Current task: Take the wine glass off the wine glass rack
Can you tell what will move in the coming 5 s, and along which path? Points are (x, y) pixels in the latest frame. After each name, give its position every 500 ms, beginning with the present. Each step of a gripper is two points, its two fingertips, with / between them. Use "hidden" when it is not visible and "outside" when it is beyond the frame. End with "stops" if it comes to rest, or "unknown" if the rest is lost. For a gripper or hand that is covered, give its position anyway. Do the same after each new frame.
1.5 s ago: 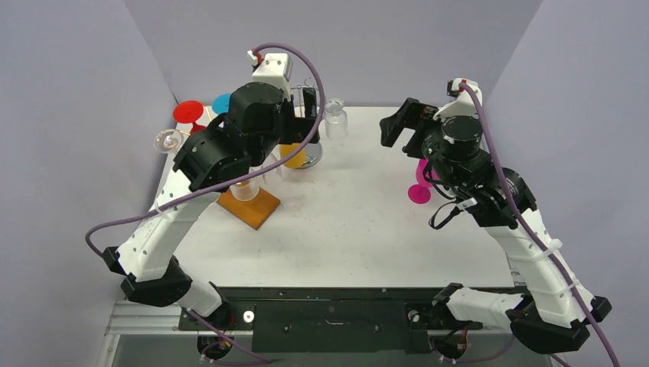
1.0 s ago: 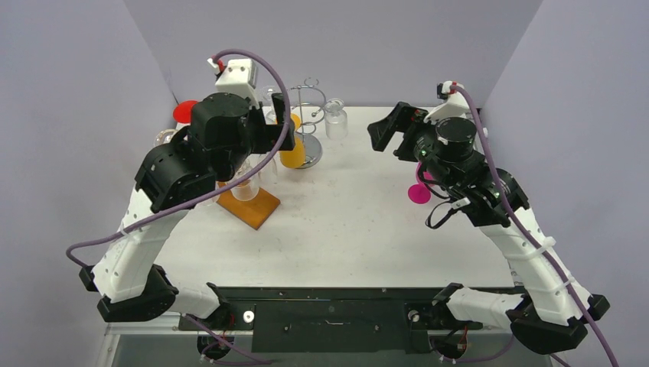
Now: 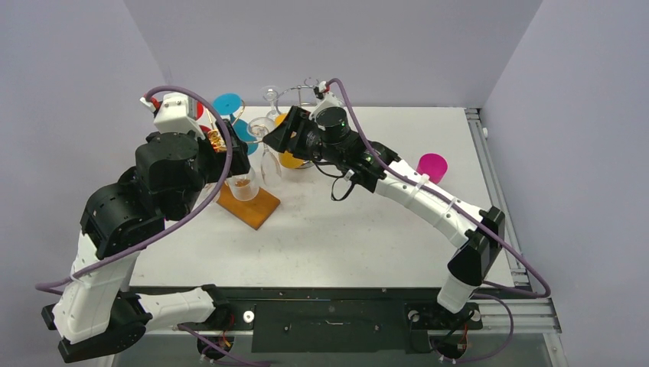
clear champagne flute: (266, 155) (265, 154) (264, 154) (263, 153) (264, 151) (265, 151) (266, 151) (264, 151) (255, 144) (248, 134) (250, 134)
robot's right gripper: (265, 138)/(282, 143) (272, 122)/(282, 128) (268, 124)/(275, 128) (265, 125)/(267, 127) (264, 123)/(266, 125) (269, 124)/(270, 126) (271, 126)/(272, 128) (270, 124)/(271, 126) (262, 129)/(263, 131) (248, 113)/(250, 115) (256, 110)/(257, 111)

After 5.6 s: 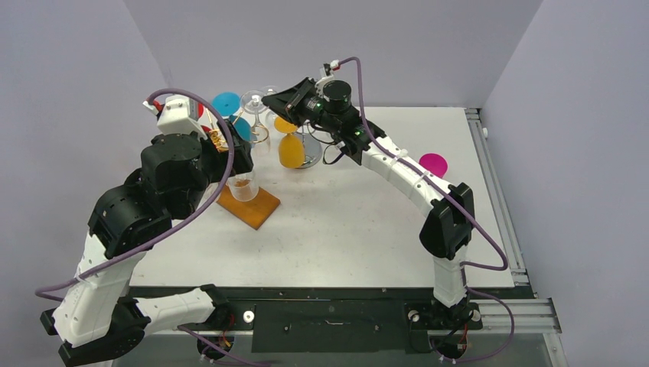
clear champagne flute: (258, 121) (268, 113) (267, 104) (301, 91) (366, 77) (378, 71) (376, 72) (373, 76) (370, 78) (363, 83) (364, 94)
robot's left gripper: (207, 152)/(248, 143) (210, 151)/(251, 143) (215, 150)/(256, 143) (241, 139)/(280, 133) (302, 112)/(331, 110) (327, 97)/(342, 96) (326, 92)/(337, 90) (338, 92)/(343, 92) (339, 84)/(338, 86) (337, 87)/(337, 88) (342, 96)/(344, 96)
robot's right gripper: (264, 99)/(265, 101) (275, 89)/(276, 91) (282, 77)/(282, 79) (320, 64)/(320, 66) (406, 54)/(404, 56) (427, 54)/(424, 56) (431, 56)/(427, 58) (427, 62)/(423, 64) (429, 63)/(426, 64) (421, 71)/(418, 72) (463, 72)/(456, 93)

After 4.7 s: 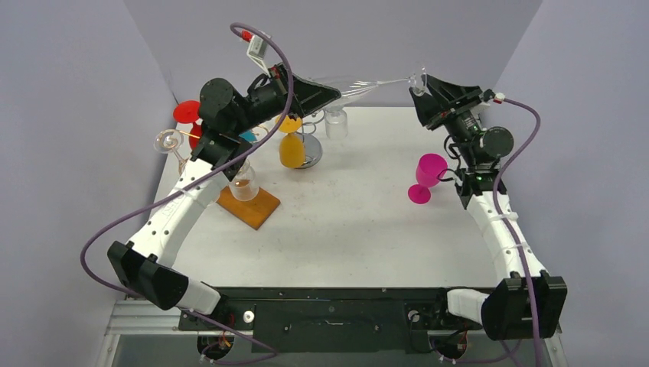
clear champagne flute: (360, 87) (367, 100) (385, 153) (393, 174) stops
robot's left gripper: (338, 90)/(339, 91) (356, 102)/(359, 102) (381, 163)/(385, 164) (387, 180)/(390, 181) (388, 182)/(391, 183) (387, 177)/(397, 182) (387, 174)/(401, 180) (391, 173)/(407, 180) (392, 173)/(412, 182) (396, 168)/(417, 177) (399, 167)/(421, 177)
robot's right gripper: (425, 75)/(414, 85) (474, 84)/(481, 108) (481, 110)/(498, 134) (483, 111)/(500, 135) stops

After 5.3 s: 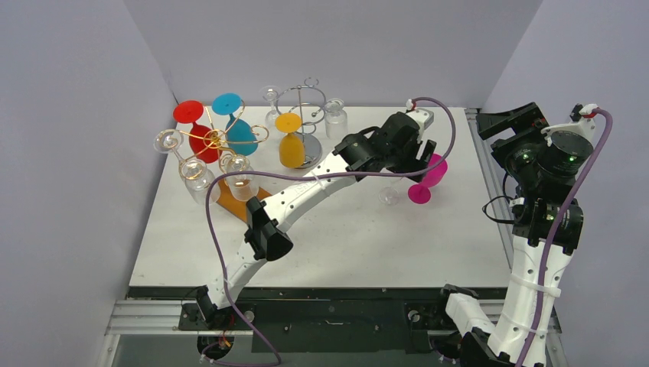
robot's left gripper: (402, 164)/(425, 174) (383, 144)/(412, 155) (259, 120)/(295, 120) (198, 157)/(235, 151) (178, 165)/(216, 156) (179, 165)/(216, 157) (181, 166)/(219, 157) (193, 164)/(230, 156) (195, 164)/(232, 157) (197, 158)/(234, 151) (198, 154)/(236, 147)
robot's right gripper: (481, 116)/(498, 139) (474, 116)/(493, 139) (377, 121)/(400, 135) (271, 155)/(288, 160) (239, 166)/(248, 170) (239, 166)/(244, 168) (241, 167)/(244, 168) (242, 165)/(245, 166) (241, 166)/(243, 167) (237, 165)/(239, 166) (231, 166)/(232, 168)

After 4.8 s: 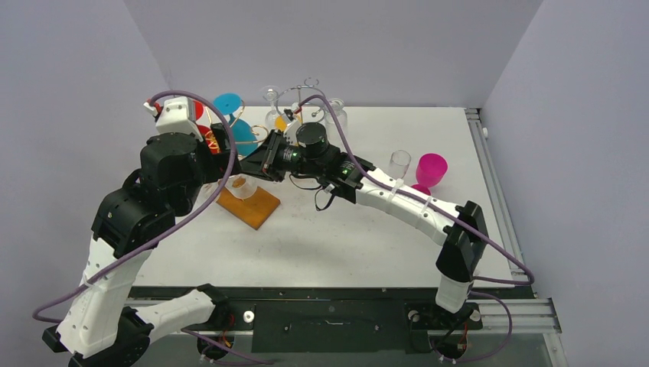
clear short-stemmed wine glass: (237, 179) (235, 176) (237, 169) (241, 164) (253, 158) (259, 157) (289, 153) (335, 130) (367, 98) (373, 88) (374, 86)
robot's left gripper: (197, 155)/(235, 148) (199, 153)/(236, 146) (201, 152)/(238, 146) (203, 150)/(241, 144) (209, 149)/(246, 143) (215, 148)/(251, 143) (234, 142)/(268, 140) (297, 133)/(327, 138) (335, 108)/(358, 112) (345, 97)/(359, 98) (346, 96)/(358, 96)
robot's right gripper: (234, 167)/(236, 169) (228, 164)/(230, 165) (232, 155)/(233, 157) (236, 145)/(238, 147) (247, 143)/(249, 145) (255, 142)/(256, 144) (281, 149)/(282, 151) (346, 120)/(346, 122) (388, 86)/(386, 88) (397, 77)/(394, 79) (398, 77)/(396, 79)

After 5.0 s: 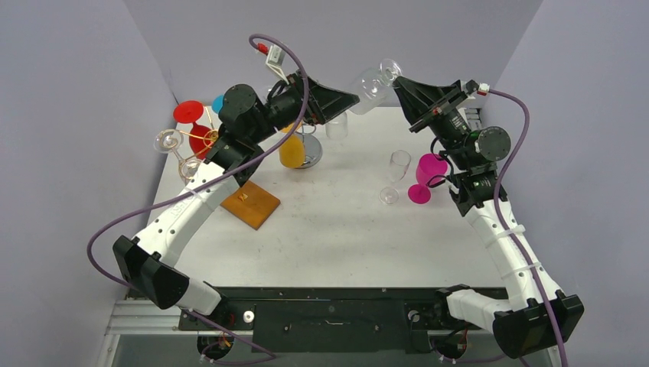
clear short-stemmed wine glass: (374, 86) (376, 87) (372, 84) (371, 94) (369, 124) (358, 160) (361, 180) (362, 189) stops
robot's left gripper: (346, 97)/(357, 96) (351, 94)/(354, 95) (359, 95)/(359, 96) (366, 102)/(367, 102) (372, 126)/(374, 127) (362, 172)/(365, 173) (366, 196)/(368, 196) (367, 196)/(369, 197) (362, 194)/(366, 195) (361, 187)/(371, 191) (359, 178)/(376, 184)
robot's right gripper: (399, 77)/(396, 80) (404, 78)/(400, 80) (400, 78)/(397, 79) (407, 86)/(403, 88) (428, 101)/(430, 122) (443, 113)/(461, 132) (443, 114)/(463, 134) stops

